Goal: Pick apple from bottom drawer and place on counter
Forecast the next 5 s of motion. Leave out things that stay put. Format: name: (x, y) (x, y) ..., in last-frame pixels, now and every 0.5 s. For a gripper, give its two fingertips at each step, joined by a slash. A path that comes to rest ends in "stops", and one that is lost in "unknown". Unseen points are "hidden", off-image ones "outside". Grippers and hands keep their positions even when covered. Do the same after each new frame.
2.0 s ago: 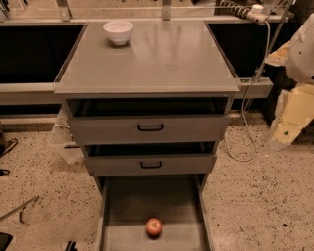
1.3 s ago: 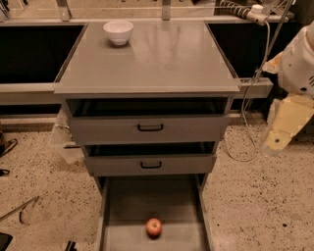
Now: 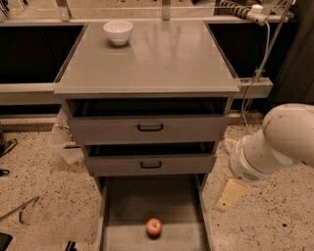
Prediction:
robot gripper with yellow fingers: (225, 140)/(218, 210) (221, 146)/(212, 213) (216, 152)/(207, 217) (204, 162)/(193, 220) (198, 173)/(186, 226) (193, 182)/(181, 232) (184, 189)/(173, 235) (181, 201)/(169, 242) (175, 205)/(164, 244) (169, 206)/(158, 243) (163, 206)/(152, 242)

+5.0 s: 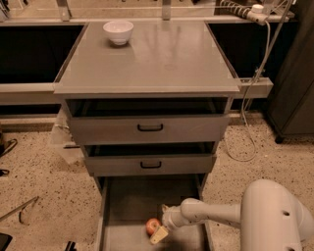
red apple: (154, 227) (154, 227) (154, 227) (153, 227) (152, 228) (153, 228) (154, 228) (159, 221) (163, 217) (164, 209) (168, 191)
robot gripper with yellow fingers: (163, 206)/(152, 242) (160, 209)/(149, 243) (157, 212)/(145, 246) (155, 215)/(145, 242) (153, 217)/(145, 239) (153, 218)/(146, 239) (153, 218)/(147, 240) (154, 211)/(153, 234) (157, 207)/(156, 230) (158, 199)/(157, 222) (160, 180)/(160, 204)

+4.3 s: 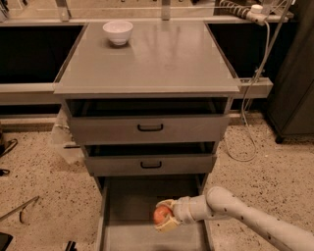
red apple: (163, 216) (167, 197) (170, 178) (173, 164) (183, 143) (189, 112) (182, 76) (163, 53) (157, 45) (158, 47) (164, 58)
robot gripper with yellow fingers: (157, 205)/(156, 228) (159, 186)/(159, 210) (162, 168)/(162, 192) (164, 154)/(165, 178) (172, 132)/(173, 159) (177, 99)/(179, 129) (169, 62)/(174, 95) (150, 40)/(155, 73) (144, 32)/(149, 65) (147, 34)/(151, 66) (156, 46)/(158, 74)

